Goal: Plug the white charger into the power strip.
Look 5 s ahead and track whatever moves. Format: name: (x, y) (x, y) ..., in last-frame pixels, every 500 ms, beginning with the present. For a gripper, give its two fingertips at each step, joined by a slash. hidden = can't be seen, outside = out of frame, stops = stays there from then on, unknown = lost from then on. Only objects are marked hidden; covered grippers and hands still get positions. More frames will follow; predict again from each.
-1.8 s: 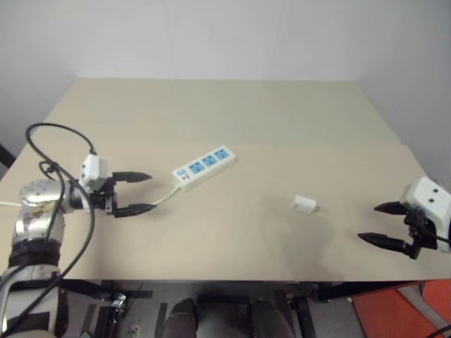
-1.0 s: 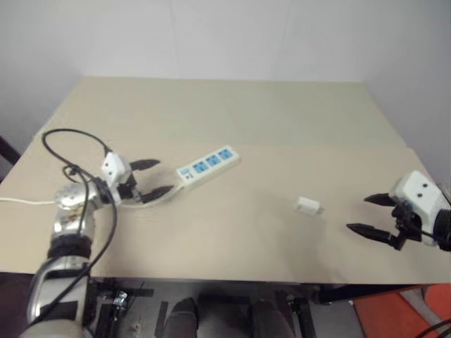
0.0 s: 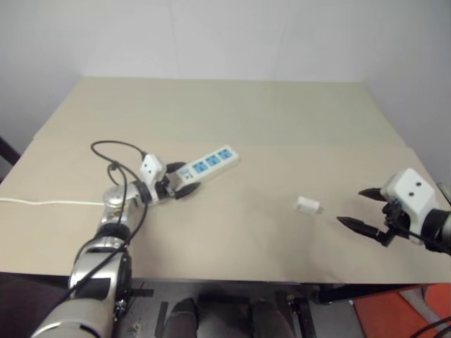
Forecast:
white power strip with blue sockets: (208, 167) (210, 169) (212, 171) (222, 196) (226, 205) (227, 206) (226, 207) (226, 207) (225, 207) (225, 209) (227, 213)
white charger: (307, 206) (307, 206) (307, 206) (307, 206) (307, 206) (307, 206) (307, 206) (307, 205) (287, 190) (244, 173) (226, 185)
left gripper: (186, 163)/(201, 182) (187, 167)/(201, 185) (189, 170)/(201, 187) (197, 188)/(203, 209) (201, 193)/(204, 218) (202, 194)/(204, 220) (201, 195)/(203, 221) (201, 195)/(202, 221) (201, 196)/(202, 221) (200, 196)/(201, 223) (200, 199)/(203, 226)
right gripper: (358, 193)/(336, 218) (357, 192)/(335, 217) (355, 192)/(334, 216) (348, 185)/(327, 210) (330, 183)/(315, 210) (317, 187)/(306, 211) (309, 191)/(300, 211) (303, 195)/(297, 210) (284, 182)/(279, 193) (244, 165)/(240, 176) (226, 177)/(222, 188)

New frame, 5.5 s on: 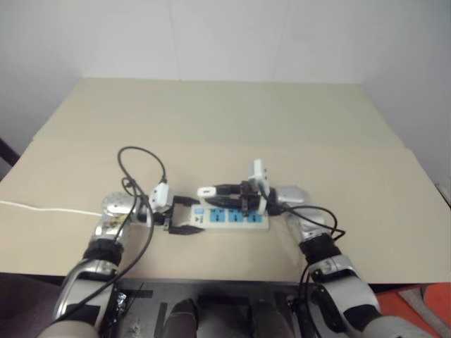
white charger: (208, 196) (209, 198) (210, 199) (214, 198) (220, 196) (220, 196) (221, 197) (220, 201) (217, 201) stops
right gripper: (208, 189)/(204, 200) (210, 190)/(206, 201) (211, 191)/(207, 201) (216, 191)/(212, 201) (223, 190)/(220, 201) (223, 189)/(220, 201) (223, 189)/(220, 202) (222, 192)/(219, 205) (219, 193)/(216, 206) stops

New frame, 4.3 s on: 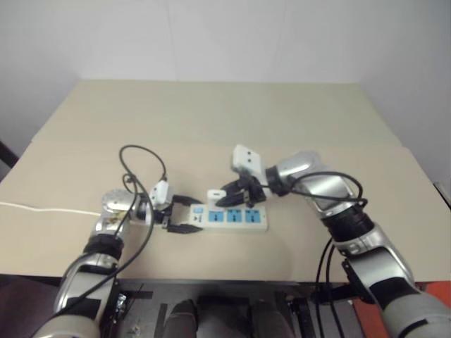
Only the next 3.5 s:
left gripper: (203, 203)/(203, 229) (203, 203)/(203, 229) (202, 203)/(202, 230) (202, 204)/(202, 230) (203, 203)/(204, 230) (204, 203)/(205, 231) (191, 198)/(191, 230) (173, 189)/(169, 224)
right gripper: (218, 192)/(215, 205) (217, 193)/(214, 207) (216, 195)/(213, 209) (216, 196)/(212, 210) (221, 196)/(216, 230) (227, 191)/(224, 218) (250, 190)/(248, 219) (268, 191)/(267, 220)

